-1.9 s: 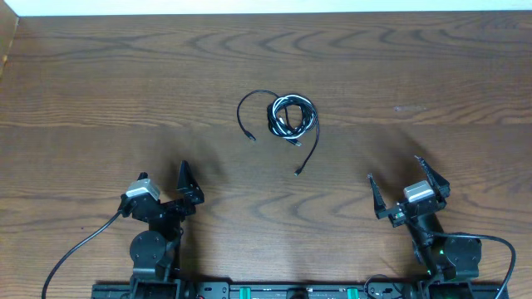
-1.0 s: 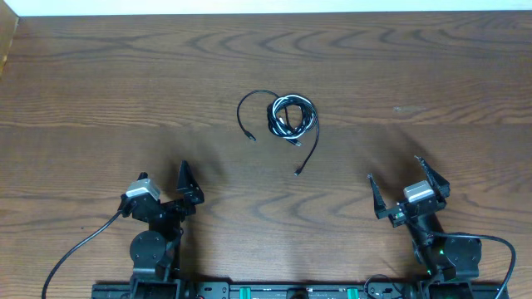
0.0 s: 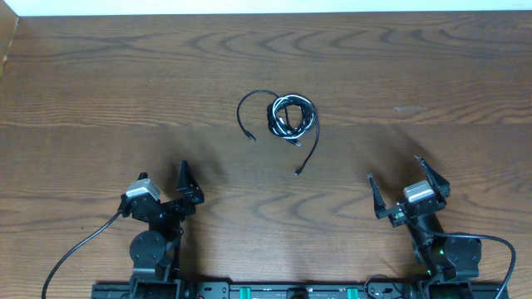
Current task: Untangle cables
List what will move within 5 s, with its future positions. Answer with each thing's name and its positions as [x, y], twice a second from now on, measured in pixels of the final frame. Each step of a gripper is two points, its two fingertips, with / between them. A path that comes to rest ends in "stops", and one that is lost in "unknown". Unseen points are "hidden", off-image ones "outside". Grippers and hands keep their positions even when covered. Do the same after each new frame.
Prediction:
robot's left gripper: [147, 174]/[186, 164] [147, 174]/[185, 163] [148, 175]/[186, 164] [148, 138]/[192, 130] [158, 101]/[205, 95] [189, 90]/[228, 88] [260, 97]/[286, 103] [286, 116]/[305, 119] [296, 118]/[315, 121] stops
robot's right gripper: [372, 179]/[416, 160] [372, 179]/[416, 160] [370, 180]/[414, 161] [374, 171]/[419, 151] [374, 145]/[418, 128] [360, 141]/[396, 125] [365, 143]/[401, 135] [369, 141]/[406, 135] [365, 137]/[400, 132] [364, 135]/[400, 130] [364, 131]/[401, 126]

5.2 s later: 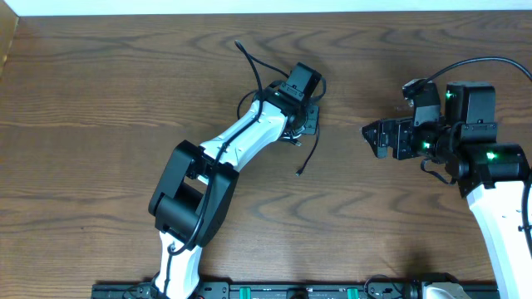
black cable: [287, 121] [317, 105] [294, 115] [311, 111] [309, 115] [308, 119] [326, 121] [355, 120] [392, 118] [364, 125] [336, 132]
white cable: [293, 117] [322, 96] [295, 110] [312, 106] [311, 112] [310, 117] [328, 115] [343, 111] hidden hidden [321, 130]
robot's left gripper: [303, 122]/[306, 122] [312, 66]/[313, 66] [305, 58]/[307, 58] [312, 71]/[314, 72] [320, 78]/[322, 79] [320, 78]/[322, 79] [305, 76]/[327, 82] [248, 67]/[275, 67] [217, 69]/[244, 66] [217, 71]/[243, 68] [225, 78]/[251, 75]
robot's right gripper: [363, 129]/[401, 124] [365, 118]/[402, 114] [360, 113]/[395, 109] [353, 108]/[386, 101] [329, 104]/[346, 93] [312, 102]/[319, 96] [326, 102]/[328, 102] [364, 94]/[367, 94] [404, 76]/[407, 75] [302, 133]/[324, 118] [320, 109]/[346, 103]

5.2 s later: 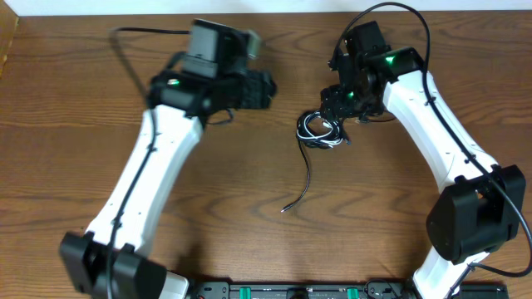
black cable: [325, 135] [325, 135] [325, 135] [325, 135] [325, 135] [324, 133] [321, 129] [323, 130] [332, 137] [319, 145] [308, 148]
white cable: [321, 130] [321, 130] [321, 130] [321, 130] [321, 130] [319, 129] [315, 127] [319, 129] [331, 135] [321, 143] [310, 146]
robot's left gripper: [253, 88]/[276, 89] [294, 112]/[313, 123] [286, 122]/[300, 119] [268, 120]/[282, 114] [256, 120]/[270, 113] [256, 120]/[270, 114] [281, 111]/[299, 109] [283, 105]/[304, 104] [284, 103]/[305, 103] [300, 99]/[318, 103] [265, 102]/[285, 105]
robot's right gripper: [322, 113]/[348, 108] [378, 90]/[401, 96] [339, 66]/[355, 70] [320, 86]/[334, 94] [309, 105]/[322, 112] [314, 107]/[314, 107] [314, 87]/[314, 87] [323, 69]/[323, 69] [358, 55]/[358, 55] [355, 60]/[355, 60] [377, 80]/[389, 82]

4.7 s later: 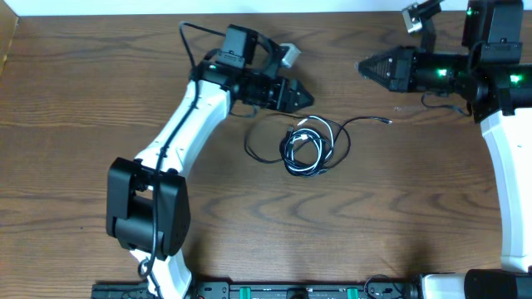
black cable: [308, 148] [308, 148] [308, 148] [308, 148] [308, 148] [309, 148] [311, 150] [318, 154] [319, 152] [303, 122] [282, 97]
white cable: [310, 146] [310, 146] [310, 146] [310, 146] [310, 146] [310, 146] [312, 148] [320, 152] [322, 149] [304, 113] [282, 81]
robot's left gripper: [294, 96]/[311, 100] [263, 112]/[284, 117] [257, 118]/[279, 125] [268, 129]/[290, 137] [276, 136]/[298, 145] [277, 136]/[298, 144] [291, 139]/[301, 143] [299, 151]/[308, 155] [303, 150]/[304, 150] [307, 86]/[308, 86] [264, 61]/[266, 61]
robot's right gripper: [361, 68]/[361, 68] [376, 84]/[393, 88] [373, 88]/[396, 94] [373, 90]/[398, 96] [373, 92]/[399, 97] [372, 92]/[400, 97] [372, 92]/[400, 97] [367, 93]/[395, 97] [366, 92]/[395, 97] [357, 88]/[383, 90] [338, 83]/[360, 82]

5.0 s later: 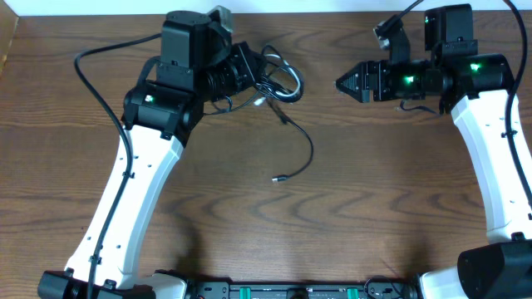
black cable: [279, 96] [278, 99] [276, 102] [271, 98] [270, 91] [266, 103] [263, 110] [263, 110] [263, 110] [263, 110] [269, 112]
white cable: [279, 80] [277, 83] [275, 87] [270, 83] [270, 73] [266, 96] [263, 110] [263, 110] [263, 110] [263, 110] [270, 113]
robot's left gripper: [263, 61]/[264, 60] [268, 64]/[269, 63] [273, 72]/[275, 71] [273, 73]/[274, 72] [275, 70]/[276, 69] [277, 71]/[278, 71] [246, 81]/[265, 80] [242, 99]/[264, 104] [240, 106]/[254, 110] [243, 110]/[255, 114] [248, 114]/[249, 115]
robot's right gripper: [337, 83]/[359, 81] [302, 90]/[318, 80] [285, 100]/[298, 86] [280, 101]/[287, 92] [268, 105]/[273, 98] [297, 76]/[309, 71] [321, 79]/[340, 80] [340, 87]/[363, 90] stops

